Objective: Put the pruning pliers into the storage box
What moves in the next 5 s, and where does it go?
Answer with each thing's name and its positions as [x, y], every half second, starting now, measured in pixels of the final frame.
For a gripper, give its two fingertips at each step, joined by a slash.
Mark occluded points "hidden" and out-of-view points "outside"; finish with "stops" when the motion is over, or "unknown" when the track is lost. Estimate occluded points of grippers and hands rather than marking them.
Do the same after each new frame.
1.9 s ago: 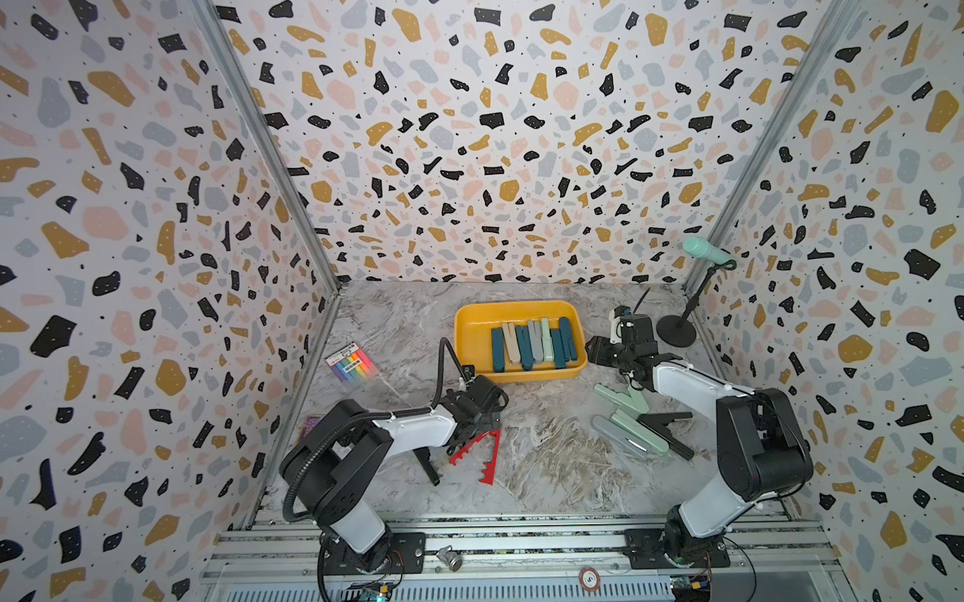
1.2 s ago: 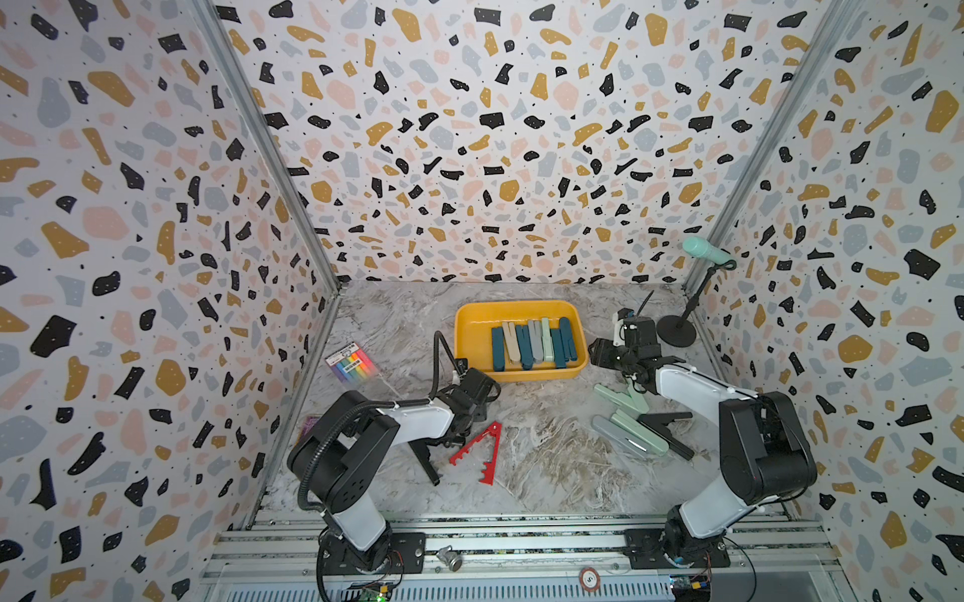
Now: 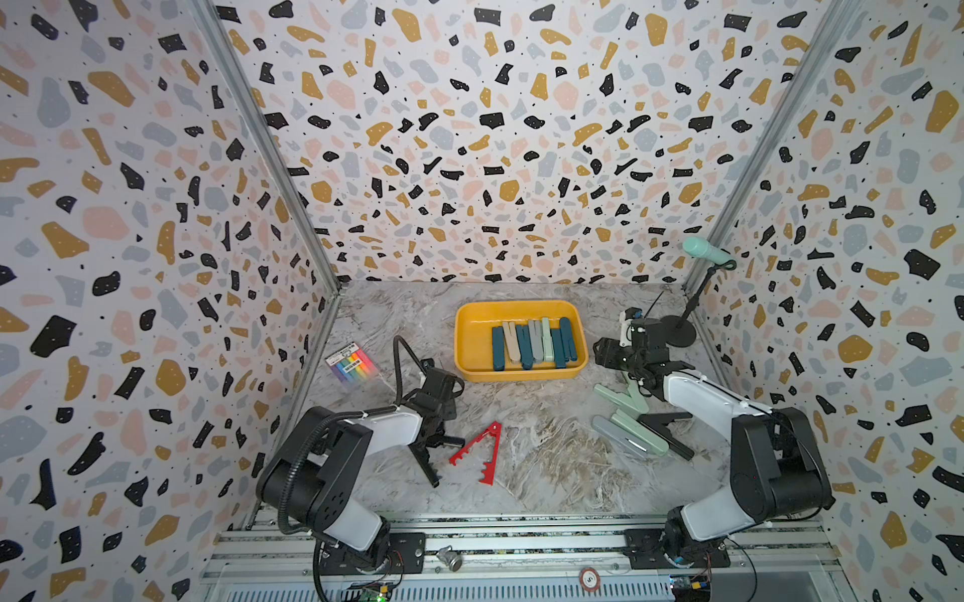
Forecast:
dark closed pruning pliers: [437, 420] [443, 397] [462, 353] [484, 341] stops
robot's left gripper: [433, 403]/[444, 402] [435, 383]/[446, 381] [454, 333]/[465, 331] [478, 331]/[489, 331] [481, 340]/[491, 340] [481, 340]/[491, 340] [482, 342]/[491, 341] [479, 342]/[492, 341] [476, 343]/[490, 342] [480, 335]/[494, 332] [477, 335]/[491, 332]

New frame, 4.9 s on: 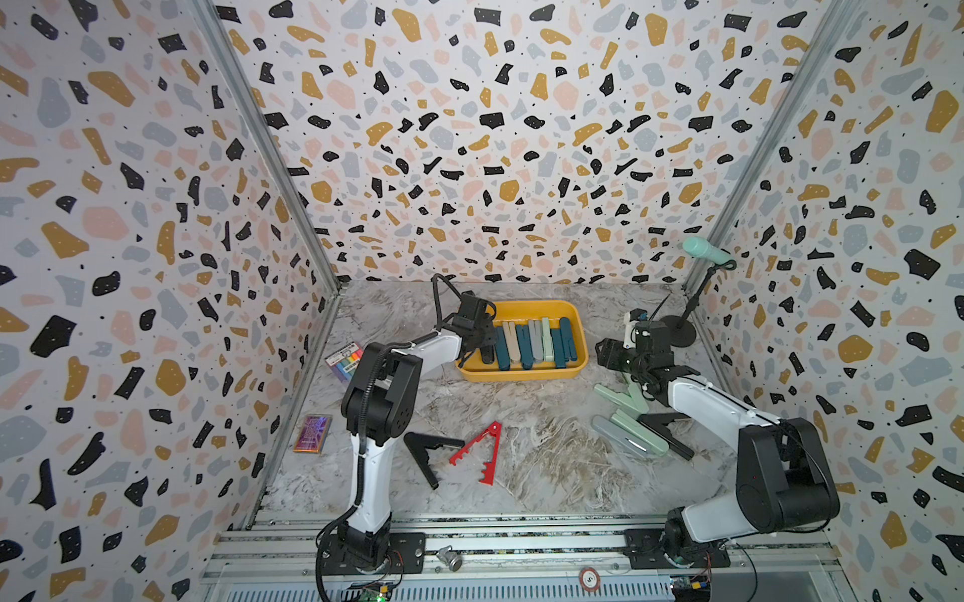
robot's left gripper: [478, 335]/[492, 332] [474, 335]/[482, 334] [470, 336]/[485, 334] [472, 335]/[489, 333] [471, 336]/[489, 333] [464, 325]/[487, 321] [470, 343]/[502, 338] [476, 342]/[508, 337] stops

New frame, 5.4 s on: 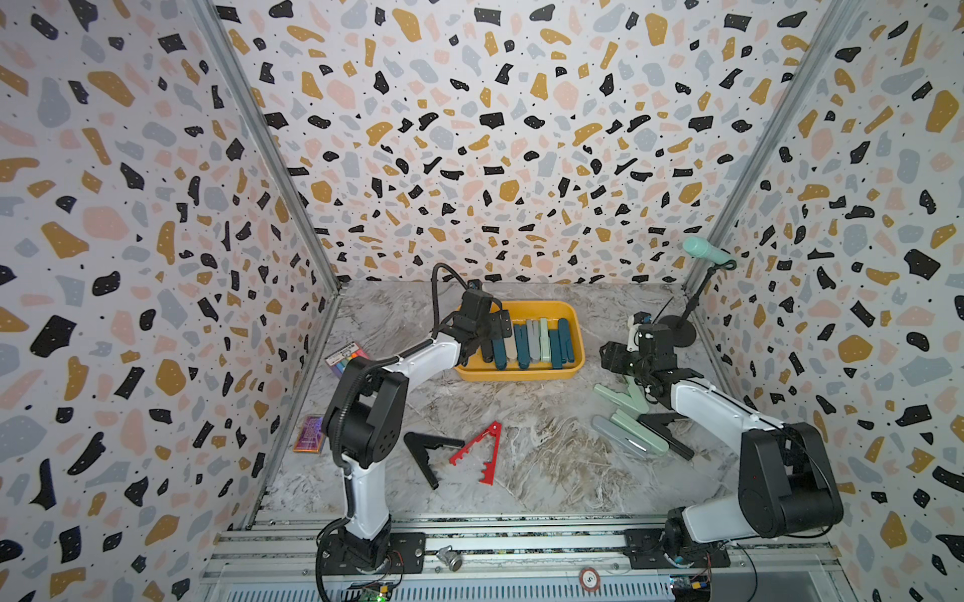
black open pruning pliers: [429, 453] [429, 453] [429, 453] [429, 450] [435, 430] [444, 411] [444, 410] [442, 411] [447, 412] [459, 396] [472, 361]
robot's left gripper: [475, 323]/[509, 320] [415, 334]/[452, 325] [336, 358]/[375, 338] [337, 368]/[376, 348] [339, 370]/[377, 350] [341, 375]/[379, 354] [349, 386]/[385, 364] stops
robot's right gripper: [600, 349]/[624, 355] [503, 388]/[529, 371] [424, 464]/[444, 430] [439, 450]/[454, 425] [446, 433]/[452, 425] [451, 419]/[467, 401] [438, 420]/[467, 399] [425, 415]/[458, 401] [435, 419]/[462, 405] [449, 416]/[459, 411] [457, 357]/[467, 354]

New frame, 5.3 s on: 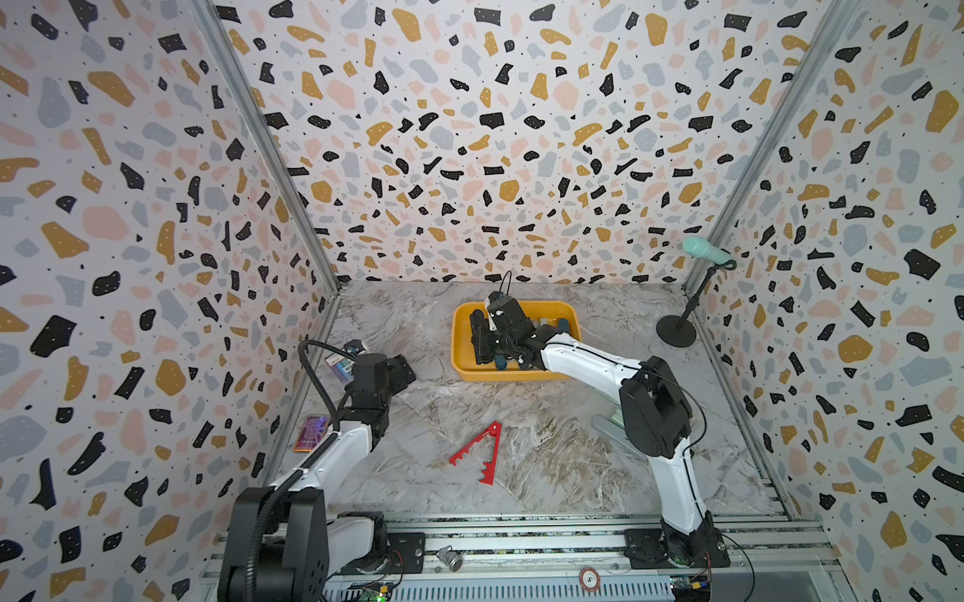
robot's left gripper: [368, 380]/[402, 361] [390, 379]/[423, 364] [391, 377]/[424, 362] [391, 376]/[425, 362] [399, 375]/[433, 362] [425, 378]/[462, 376] [469, 392]/[505, 403] [485, 385]/[521, 397] [485, 380]/[520, 393] [478, 371]/[514, 381] [475, 371]/[512, 381]
robot's right gripper: [471, 340]/[481, 340] [460, 337]/[470, 338] [464, 341]/[478, 343] [459, 339]/[478, 343] [460, 331]/[481, 333] [509, 314]/[534, 316] [585, 333]/[613, 336] [615, 374]/[649, 379] [614, 395]/[646, 389] [611, 403]/[638, 395] [603, 391]/[633, 382]

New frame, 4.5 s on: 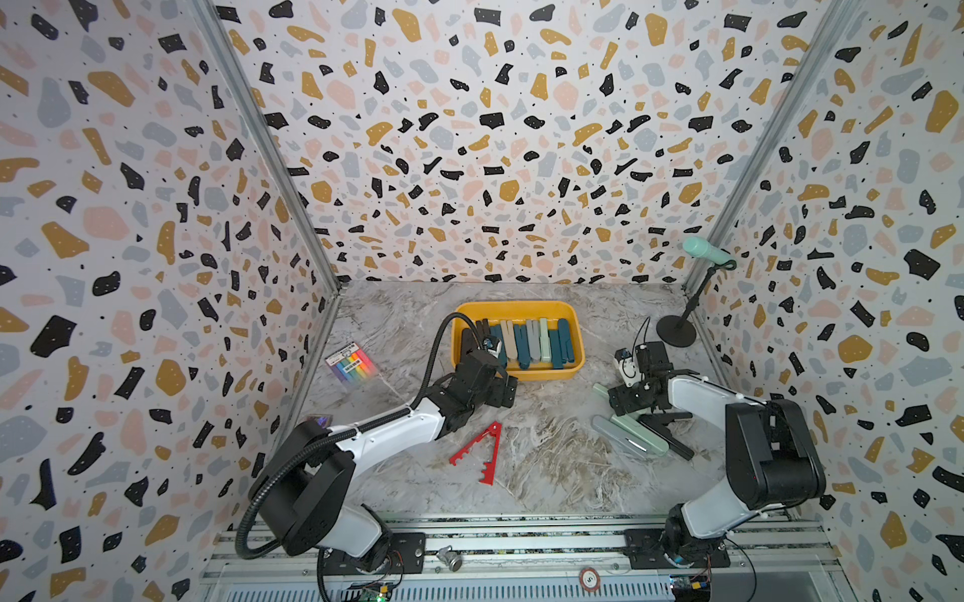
mint green pruning pliers: [624, 394] [619, 388] [624, 386] [631, 382] [621, 362] [585, 339] [575, 340] [565, 341] stops
robot's left gripper: [478, 371]/[514, 381] [475, 371]/[512, 381] [473, 370]/[510, 378] [472, 368]/[508, 374] [445, 365]/[483, 363] [435, 366]/[473, 361] stops
robot's right gripper: [611, 404]/[638, 396] [603, 390]/[633, 381] [606, 382]/[626, 376] [621, 382]/[632, 380] [625, 350]/[636, 351] [565, 328]/[576, 329] [551, 328]/[562, 329] [556, 329]/[566, 331] stops

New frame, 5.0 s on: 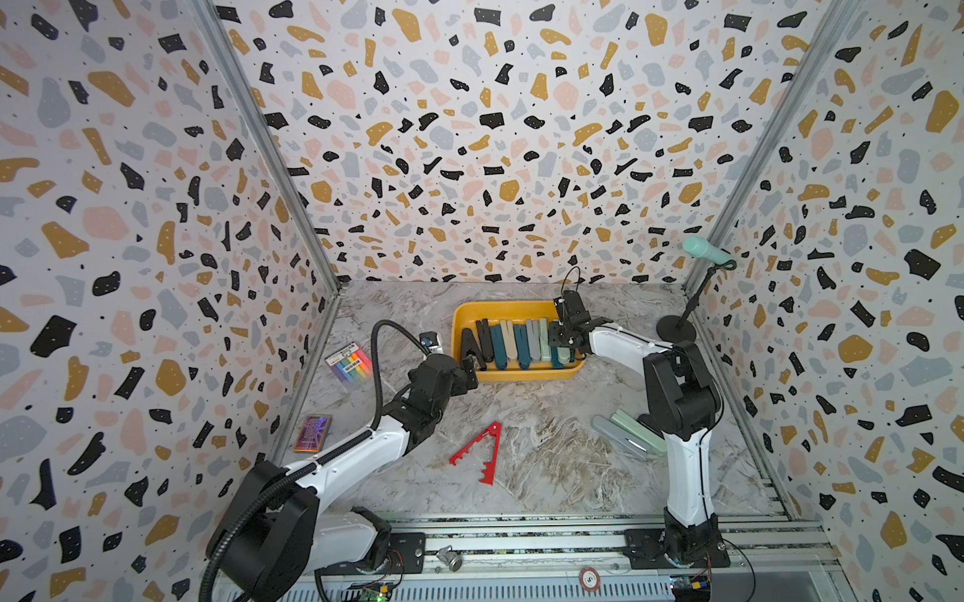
grey pruning pliers: [619, 436] [619, 436] [619, 436] [619, 436] [620, 437] [624, 439] [627, 440] [624, 442] [615, 442] [591, 438] [556, 430]
robot's left gripper: [431, 367]/[469, 360] [432, 367]/[470, 361] [442, 368]/[479, 364] [525, 363]/[557, 389] [599, 404]/[607, 444] [611, 419]/[613, 454] [617, 424]/[617, 450] [606, 430]/[608, 450] [601, 435]/[602, 447] [569, 431]/[571, 443] [526, 418]/[535, 433]
robot's right gripper: [553, 333]/[569, 334] [554, 324]/[574, 325] [576, 326]/[602, 326] [661, 357]/[691, 370] [686, 376]/[713, 395] [686, 374]/[713, 393] [692, 378]/[718, 399] [691, 377]/[717, 398] [690, 377]/[715, 397] [689, 376]/[713, 397] [659, 376]/[684, 392]

